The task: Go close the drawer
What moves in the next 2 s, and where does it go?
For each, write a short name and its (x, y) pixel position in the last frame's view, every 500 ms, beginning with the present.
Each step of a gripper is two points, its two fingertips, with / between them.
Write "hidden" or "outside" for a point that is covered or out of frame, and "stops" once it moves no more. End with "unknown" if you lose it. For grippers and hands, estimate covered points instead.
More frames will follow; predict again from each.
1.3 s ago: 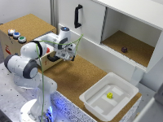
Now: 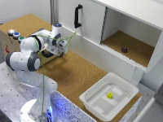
wooden drawer with black handle: (40, 49) (36, 45) (34, 43) stops
gripper: (58, 52)/(58, 52) (53, 48)/(53, 48) (49, 44)/(49, 44) (50, 46)/(50, 46) (52, 45)/(52, 45)

